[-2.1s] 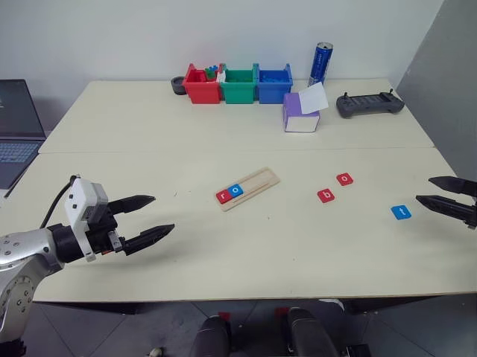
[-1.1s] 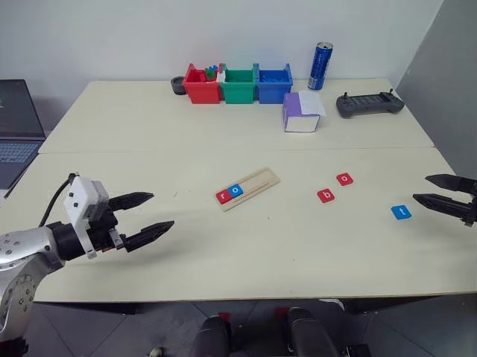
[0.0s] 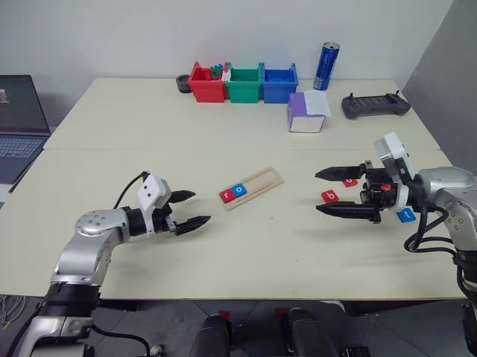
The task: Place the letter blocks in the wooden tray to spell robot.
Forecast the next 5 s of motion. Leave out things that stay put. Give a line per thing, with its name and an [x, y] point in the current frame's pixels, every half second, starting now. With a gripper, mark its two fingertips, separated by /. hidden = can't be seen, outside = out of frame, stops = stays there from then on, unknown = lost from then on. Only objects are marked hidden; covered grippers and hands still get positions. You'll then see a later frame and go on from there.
wooden tray: [250, 188] [251, 188] [252, 188] [253, 188] [253, 188] [253, 188] [257, 194] [274, 219] [286, 228] [296, 236] [296, 237]
red letter r block: [224, 196] [226, 196] [228, 195] [230, 194] [229, 194] [229, 194] [232, 199] [244, 219] [256, 225] [265, 231] [265, 234]
blue letter o block: [236, 190] [238, 190] [240, 189] [241, 189] [241, 189] [241, 190] [244, 195] [259, 217] [270, 225] [279, 232] [279, 234]
left gripper: [196, 193]/[211, 217] [210, 191]/[224, 213] [221, 187]/[235, 210] [228, 183]/[242, 205] [227, 185]/[239, 207] [226, 186]/[237, 208] [230, 190]/[239, 211] [246, 208]/[247, 234] [258, 214]/[257, 242] [267, 220]/[266, 248] [265, 220]/[265, 250]
right gripper: [315, 176]/[315, 207] [309, 177]/[309, 209] [305, 177]/[305, 209] [303, 177]/[303, 209] [303, 177]/[303, 209] [303, 177]/[303, 209] [308, 181]/[307, 212] [333, 194]/[328, 223] [346, 207]/[340, 236] [356, 216]/[350, 245] [356, 214]/[351, 243]

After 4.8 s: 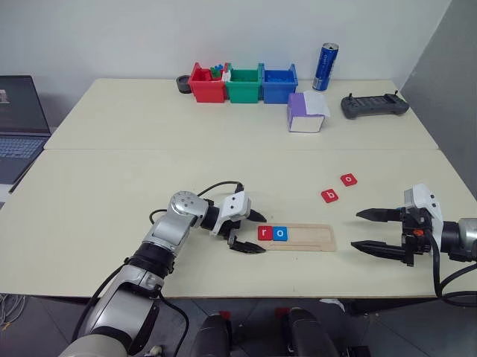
left gripper: [267, 221]/[266, 251] [263, 219]/[262, 249] [259, 202]/[258, 234] [244, 195]/[247, 229] [230, 188]/[237, 223] [218, 181]/[228, 217] [212, 182]/[222, 217] [210, 185]/[220, 222] stops
right gripper: [356, 214]/[350, 243] [357, 213]/[352, 242] [363, 208]/[356, 235] [361, 198]/[349, 222] [358, 188]/[343, 209] [357, 181]/[338, 199] [356, 182]/[336, 198] [356, 184]/[334, 196] [349, 193]/[324, 201] [347, 189]/[319, 193] [345, 190]/[317, 195]

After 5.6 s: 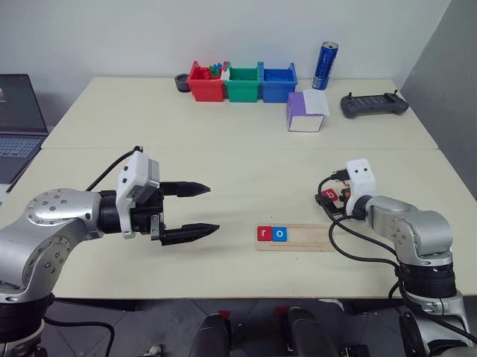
red letter b block: [329, 196] [329, 196] [330, 196] [359, 222] [363, 227] [364, 230] [364, 231] [364, 231] [364, 231] [364, 231] [358, 231]
left gripper: [211, 190]/[220, 226] [211, 190]/[220, 226] [209, 189]/[218, 226] [214, 184]/[221, 220] [218, 185]/[223, 221] [219, 186]/[223, 222] [217, 189]/[222, 225] [213, 195]/[218, 233] [211, 198]/[217, 237] stops
right gripper: [343, 191]/[315, 196] [341, 192]/[315, 198] [338, 193]/[323, 198] [367, 220]/[350, 222] [389, 213]/[364, 217] [412, 198]/[379, 207] [391, 199]/[375, 220] [364, 211]/[367, 240] [363, 214]/[367, 245] [359, 219]/[364, 251] [357, 223]/[359, 241]

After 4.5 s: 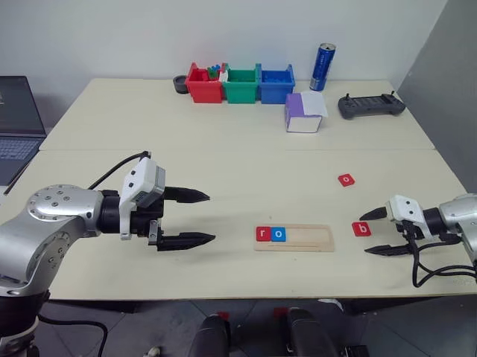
red letter b block: [364, 231] [358, 231] [337, 220] [300, 231] [293, 233] stops
right gripper: [359, 219]/[364, 251] [357, 223]/[359, 241] [337, 212]/[338, 228] [300, 222]/[303, 239] [292, 225]/[296, 241] [293, 226]/[296, 242] [291, 222]/[296, 244] [303, 199]/[307, 231] [303, 227]/[304, 230] [307, 224]/[309, 226] [312, 220]/[313, 223]

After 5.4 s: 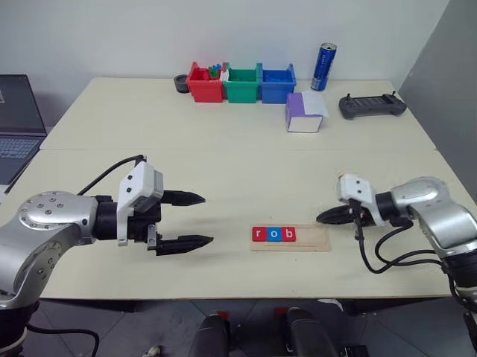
red letter o block: hidden [347, 180] [347, 180] [347, 180] [347, 180] [347, 180] [347, 180] [347, 180] [347, 180] [347, 180] [350, 190]
left gripper: [206, 200]/[214, 238] [212, 197]/[218, 235] stops
right gripper: [316, 218]/[317, 220] [344, 190]/[332, 206] [365, 173]/[343, 189] [374, 169]/[348, 177] [370, 165]/[345, 173] [368, 163]/[343, 171] [364, 164]/[340, 172] [362, 163]/[338, 171] [360, 165]/[336, 173] [356, 174]/[338, 179] [359, 186]/[339, 189]

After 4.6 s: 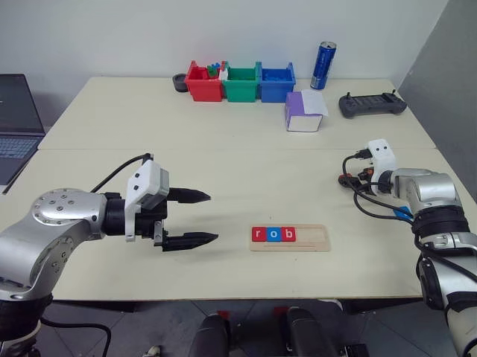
red letter o block: [347, 180] [351, 192] [354, 204] [356, 211] [356, 211] [356, 211] [356, 211] [354, 211] [342, 213] [316, 224] [303, 234]
left gripper: [211, 198]/[218, 236] [214, 196]/[220, 233] [217, 194]/[221, 231] [218, 193]/[222, 230] [217, 193]/[222, 230] [216, 194]/[222, 231] [214, 195]/[220, 231] [211, 195]/[219, 231] [209, 196]/[217, 233] [207, 199]/[213, 237] [204, 204]/[209, 241]
right gripper: [356, 176]/[338, 180] [360, 189]/[339, 192] [365, 201]/[340, 203] [375, 201]/[349, 208] [369, 196]/[359, 216] [364, 197]/[362, 224] [359, 197]/[359, 223] [354, 202]/[353, 220] [342, 206]/[342, 221] [315, 216]/[318, 233] [301, 226]/[305, 242]

